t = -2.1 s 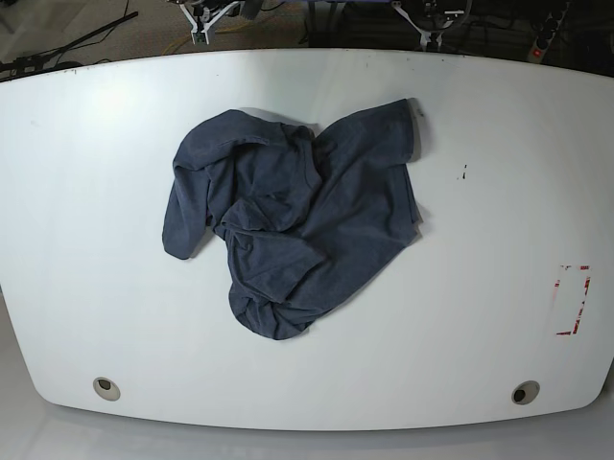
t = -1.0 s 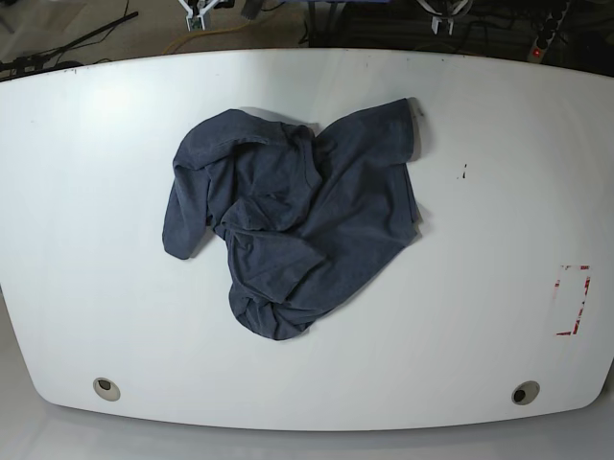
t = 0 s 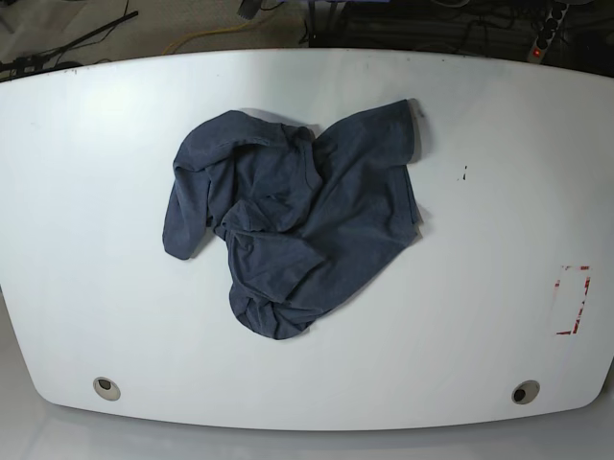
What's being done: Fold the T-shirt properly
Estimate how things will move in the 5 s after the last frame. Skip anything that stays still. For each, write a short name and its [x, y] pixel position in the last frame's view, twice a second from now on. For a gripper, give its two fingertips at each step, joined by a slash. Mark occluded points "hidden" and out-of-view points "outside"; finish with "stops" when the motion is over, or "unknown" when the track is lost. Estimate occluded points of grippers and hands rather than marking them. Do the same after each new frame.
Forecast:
dark blue T-shirt: [292, 213] [292, 213] [292, 213] [292, 213] [292, 213] [292, 213] [292, 213] [292, 213] [292, 214] [292, 220] [293, 227]
robot's left gripper: [497, 0]/outside [524, 28]/[491, 20] [510, 106]/[476, 98] [493, 125]/[461, 112] [500, 124]/[467, 111] [500, 122]/[468, 108] [488, 127]/[456, 113] [441, 126]/[411, 109] [420, 135]/[388, 113] [400, 127]/[391, 122] [397, 131]/[396, 130]
robot's right gripper: outside outside/[209, 0] [207, 73]/[197, 75] [222, 108]/[187, 118] [265, 124]/[235, 150] [276, 137]/[253, 170] [268, 132]/[250, 156] [261, 150]/[260, 151] [261, 149]/[260, 150] [261, 150]/[260, 151] [254, 167]/[253, 168]

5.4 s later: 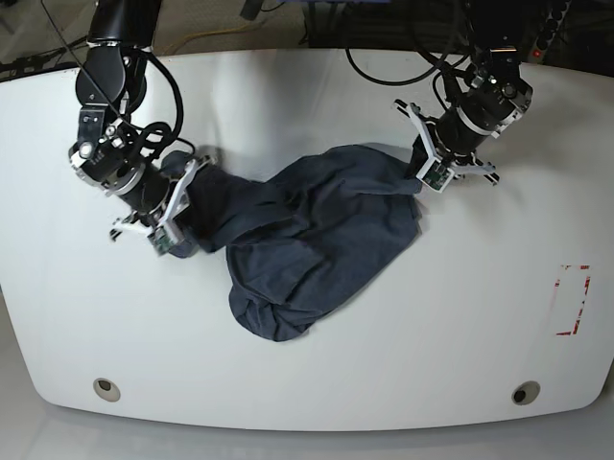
dark blue T-shirt: [294, 233] [292, 289] [335, 377] [330, 326] [335, 258] [346, 209] [355, 181] [358, 168] [356, 166] stops
robot's left gripper: [408, 172]/[407, 171] [488, 299]/[487, 299] [604, 413]/[603, 413] outside/[612, 348] [581, 220]/[579, 220] [575, 129]/[574, 129] [560, 95]/[559, 94] [575, 82]/[569, 80] [586, 108]/[552, 99] [594, 135]/[560, 126] [591, 158]/[556, 152]
robot's right gripper: [205, 224]/[203, 225] [133, 347]/[132, 347] [82, 458]/[80, 458] [95, 391]/[93, 391] [123, 241]/[121, 241] [129, 155]/[128, 155] [148, 126]/[147, 126] [175, 112]/[140, 111] [176, 170]/[132, 168] [155, 216]/[122, 205] [191, 222]/[166, 215]

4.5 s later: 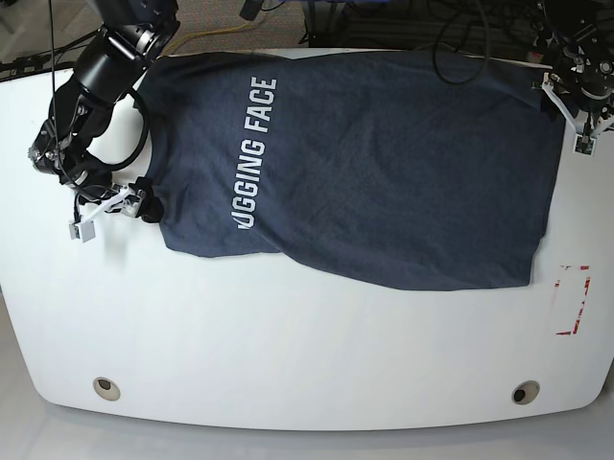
dark blue T-shirt: [354, 164] [355, 163] [356, 163] [357, 163] [357, 163] [358, 164] [357, 163] [352, 194] [372, 286] [374, 424] [363, 374]
robot's left gripper: [594, 135]/[560, 126] [591, 158]/[556, 152] [602, 195]/[569, 196] [561, 236]/[532, 238] [542, 243]/[518, 244] [519, 243]/[518, 243] [519, 243]/[518, 243] [532, 267]/[532, 267] [575, 338]/[574, 338] outside outside
robot's right gripper: [155, 216]/[122, 205] [191, 222]/[166, 215] [177, 209]/[176, 209] [178, 210]/[177, 210] [179, 209]/[178, 209] [179, 210]/[178, 209] [175, 210]/[174, 209] [162, 266]/[161, 266] [136, 383]/[135, 384] outside [113, 433]/[112, 433]

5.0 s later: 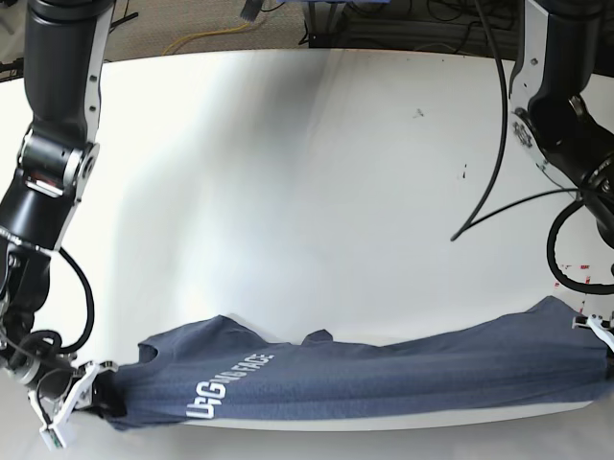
dark blue T-shirt: [363, 374] [354, 306] [345, 238] [350, 223] [354, 208] [358, 200] [360, 201] [366, 197] [366, 197] [361, 192] [340, 175]
robot's left gripper: outside [557, 267]/[556, 267] [546, 186]/[545, 185] [574, 161]/[547, 147] [602, 167]/[564, 153] [561, 155]/[531, 142] [566, 153]/[538, 140] [576, 151]/[546, 136] [578, 158]/[548, 143] [572, 151]/[543, 140] [571, 135]/[541, 121]
robot's right gripper: [113, 433]/[112, 433] [138, 280]/[137, 281] [148, 202]/[146, 202] [167, 152]/[144, 158] [169, 141]/[146, 150] [203, 139]/[177, 149] [165, 130]/[147, 137] [173, 140]/[151, 152] [190, 137]/[155, 151] [182, 126]/[178, 128] [142, 107]/[137, 109]

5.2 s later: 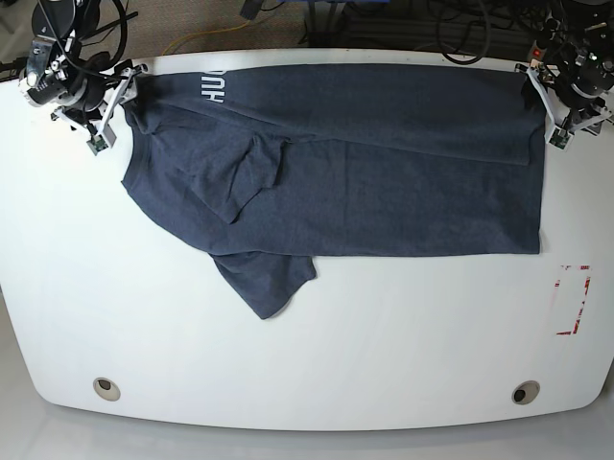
dark blue T-shirt: [332, 168] [332, 168] [332, 168] [332, 168] [332, 169] [332, 172] [328, 185] [320, 207] [315, 185] [319, 159] [325, 149]
robot's left gripper: [561, 133]/[531, 117] [579, 171]/[547, 158] [578, 235]/[546, 223] [571, 248]/[541, 240] [571, 249]/[531, 240] [547, 251]/[507, 246] [519, 253]/[518, 252] [523, 275]/[522, 274] [514, 229]/[513, 228] [512, 183]/[511, 183] [522, 162]/[521, 162]
robot's right gripper: [136, 103]/[115, 112] [141, 169]/[103, 179] [177, 258]/[143, 263] [231, 273]/[204, 275] [252, 275]/[249, 276] [250, 283]/[249, 283] [247, 302]/[246, 302] [222, 323]/[221, 324] [187, 267]/[186, 267] [192, 194]/[191, 195] [203, 152]/[200, 153]

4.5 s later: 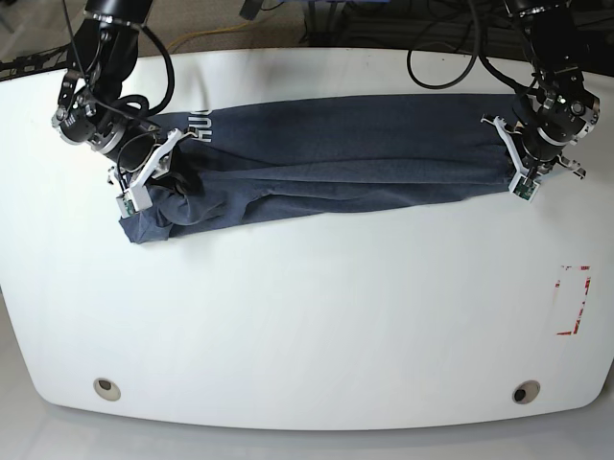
dark blue T-shirt: [319, 160] [325, 150] [331, 140] [333, 137] [333, 138] [333, 134] [333, 132] [335, 134] [338, 138] [336, 138] [322, 140]
robot's left gripper: [512, 185]/[511, 184] [520, 164]/[519, 163] [556, 168]/[514, 143] [564, 179]/[522, 160] [545, 143]/[515, 128] [545, 153]/[516, 138] [544, 160]/[515, 144] [585, 176]/[542, 163] [569, 144]/[533, 143] [543, 152]/[519, 152] [536, 156]/[533, 155]
robot's right gripper: [191, 199]/[190, 199] [202, 153]/[201, 153] [164, 146]/[131, 152] [223, 162]/[188, 176] [199, 155]/[194, 156] [178, 142]/[170, 144] [212, 138]/[182, 148] [228, 143]/[202, 150] stops

